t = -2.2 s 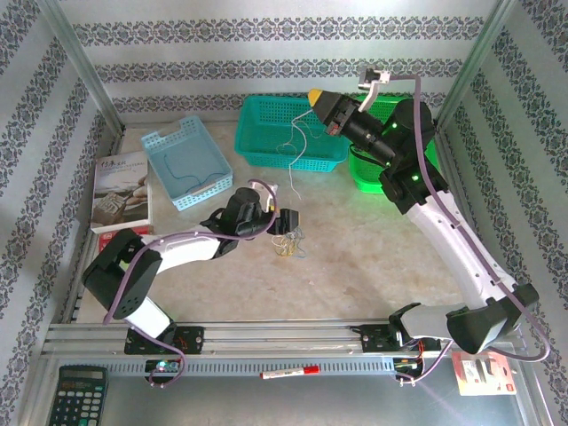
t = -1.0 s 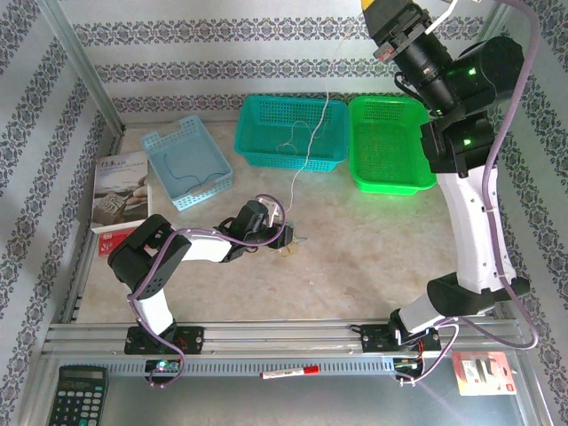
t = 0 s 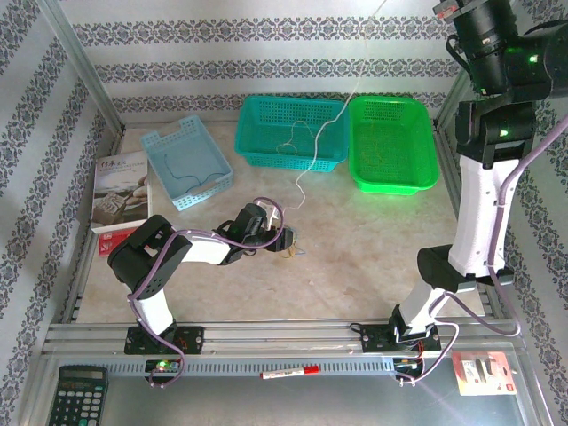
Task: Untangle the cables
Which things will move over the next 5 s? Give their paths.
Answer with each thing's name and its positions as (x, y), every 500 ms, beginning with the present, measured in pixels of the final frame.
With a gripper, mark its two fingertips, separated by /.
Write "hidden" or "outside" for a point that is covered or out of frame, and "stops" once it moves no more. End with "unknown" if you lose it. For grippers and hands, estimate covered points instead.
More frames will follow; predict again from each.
white cable: (344, 107) (360, 113) (367, 111) (369, 105) (367, 104) (366, 100) (356, 109) (359, 127) (353, 138) (355, 141) (356, 143)
blue cable: (293, 241) (293, 241) (297, 241) (302, 239) (303, 237) (303, 237) (315, 214) hidden hidden hidden hidden
looped yellow cable: (288, 245) (288, 246) (291, 244) (296, 241) (298, 239) (298, 239) (308, 219) (284, 224) hidden hidden hidden
short yellow cable: (288, 248) (288, 248) (291, 246) (295, 243) (296, 241) (296, 241) (308, 221) hidden hidden hidden hidden
robot's left gripper: (280, 234)/(292, 237) (280, 233)/(294, 236) (280, 231)/(297, 235) (279, 218)/(298, 224) (287, 202)/(307, 213) (299, 203)/(308, 209) (305, 182)/(305, 182) (302, 199)/(302, 199) (280, 199)/(280, 199) (274, 197)/(274, 197) (279, 173)/(279, 173)
robot's right gripper: outside outside outside outside outside outside outside (399, 5)/(399, 5) (381, 53)/(381, 53) (389, 57)/(389, 57) (393, 59)/(393, 59)

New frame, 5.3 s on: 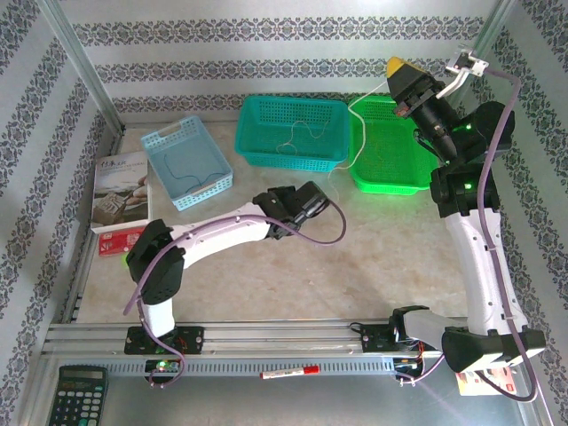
white cable: (357, 145) (359, 146) (364, 149) (354, 142) (339, 129) (334, 111) (320, 107) (295, 112) (297, 113) (296, 133) (296, 135)
robot's left gripper: (282, 198)/(282, 198) (282, 181)/(282, 181) (293, 182)/(293, 182) (294, 177)/(294, 177) (252, 133)/(252, 133) (227, 132)/(227, 132) (221, 130)/(221, 130) (236, 104)/(236, 104) (253, 103)/(257, 104) (248, 118)/(275, 122) (254, 104)/(283, 109)
robot's right gripper: (392, 61)/(392, 61) (393, 60)/(393, 60) (392, 61)/(393, 61) (392, 61)/(392, 61) (388, 63)/(389, 63) (451, 50)/(451, 50) (447, 47)/(447, 47) (356, 55)/(356, 55) (329, 61)/(330, 61) (312, 82)/(323, 88) (321, 82)/(336, 88)

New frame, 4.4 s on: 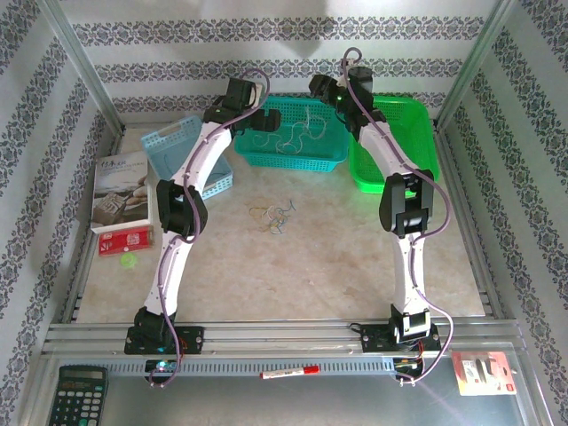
robot's left gripper: (247, 116)/(274, 120) (254, 106)/(283, 111) (239, 130)/(270, 135) (217, 181)/(246, 180) (213, 193)/(242, 189) (218, 193)/(246, 188) (222, 193)/(249, 188) (226, 191)/(252, 186) (247, 184)/(268, 176) (278, 186)/(292, 172) (293, 184)/(304, 169)
robot's right gripper: (313, 81)/(323, 86) (318, 78)/(332, 85) (321, 114)/(336, 119) (278, 173)/(293, 172) (283, 201)/(298, 202) (293, 199)/(303, 203) (288, 204)/(296, 207) (291, 197)/(292, 197) (305, 191)/(305, 191) (303, 191)/(303, 191) (299, 193)/(300, 193)

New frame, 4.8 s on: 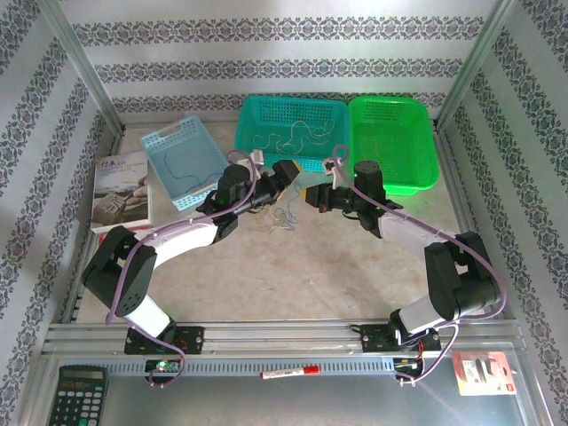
blue cable: (290, 210) (290, 211) (289, 212) (288, 211) (289, 213) (290, 215) (290, 215) (297, 207) (307, 197) (315, 184) (300, 166)
looped yellow cable: (272, 221) (272, 221) (272, 221) (272, 221) (273, 222) (275, 224) (276, 225) (287, 225) (301, 226) (311, 228) (313, 233)
robot's left gripper: (288, 183)/(300, 169) (298, 186)/(308, 171) (298, 186)/(308, 172) (297, 185)/(307, 171) (298, 186)/(308, 173) (300, 186)/(307, 178) (298, 179)/(299, 178) (303, 169)/(303, 169) (312, 162)/(312, 162) (318, 135)/(318, 135) (297, 103)/(297, 103)
robot's right gripper: (301, 193)/(301, 193) (297, 195)/(297, 195) (300, 192)/(301, 192) (300, 189)/(300, 189) (298, 191)/(298, 191) (295, 192)/(295, 192) (296, 193)/(296, 193) (292, 203)/(302, 199) (292, 197)/(302, 195) (307, 204)/(310, 204) (315, 215)/(320, 216)

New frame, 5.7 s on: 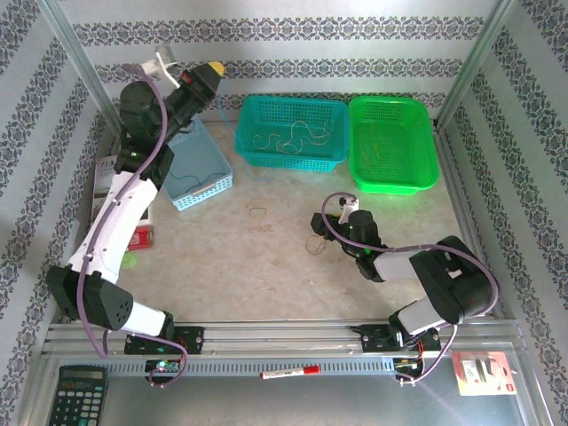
blue cable: (236, 140) (189, 142) (190, 155) (191, 169) (192, 177) stops
short yellow cable: (257, 212) (257, 212) (257, 212) (257, 212) (257, 212) (257, 212) (256, 213) (264, 204) (271, 202) (273, 211) (272, 214)
robot's left gripper: (220, 66)/(220, 66) (183, 85)/(183, 85) (172, 124)/(196, 110) (178, 126)/(199, 111) (194, 170)/(210, 153) (195, 168)/(208, 150) (195, 168)/(208, 149) (211, 177)/(224, 162) (240, 202)/(251, 192) (261, 193)/(267, 183) (273, 195)/(279, 186)
robot's right gripper: (314, 214)/(326, 215) (315, 194)/(328, 194) (304, 192)/(317, 191) (280, 197)/(293, 195) (263, 207)/(276, 199) (259, 209)/(271, 197) (255, 204)/(258, 201) (266, 195)/(266, 195) (279, 193)/(280, 192) (279, 199)/(279, 199) (277, 201)/(278, 201)

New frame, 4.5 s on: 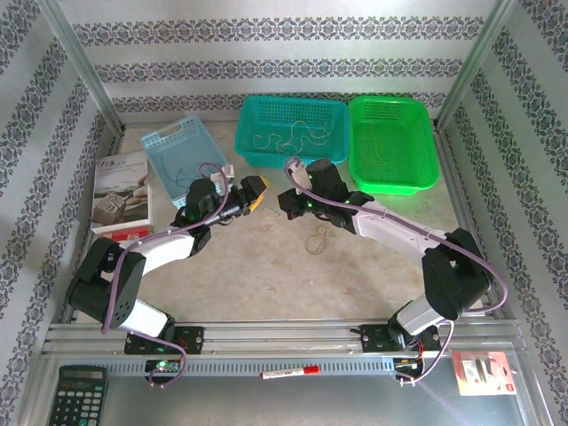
short yellow cable: (273, 211) (272, 214) (268, 218) (275, 207) (288, 182) (292, 181) (295, 179) (295, 179) (295, 178) (302, 173) (320, 160)
robot's left gripper: (263, 194)/(269, 183) (273, 194)/(279, 185) (276, 187)/(279, 183) (281, 172)/(281, 172) (290, 156)/(290, 156) (291, 152)/(291, 152) (298, 152)/(298, 152) stops
robot's right gripper: (279, 199)/(279, 199) (277, 201)/(277, 201) (276, 206)/(276, 205) (274, 202)/(276, 201) (278, 191)/(283, 189) (311, 191)/(322, 192) (310, 183)/(321, 186) (301, 178)/(309, 182) (295, 179)/(300, 181) (300, 177)/(300, 177) (349, 161)/(349, 161)

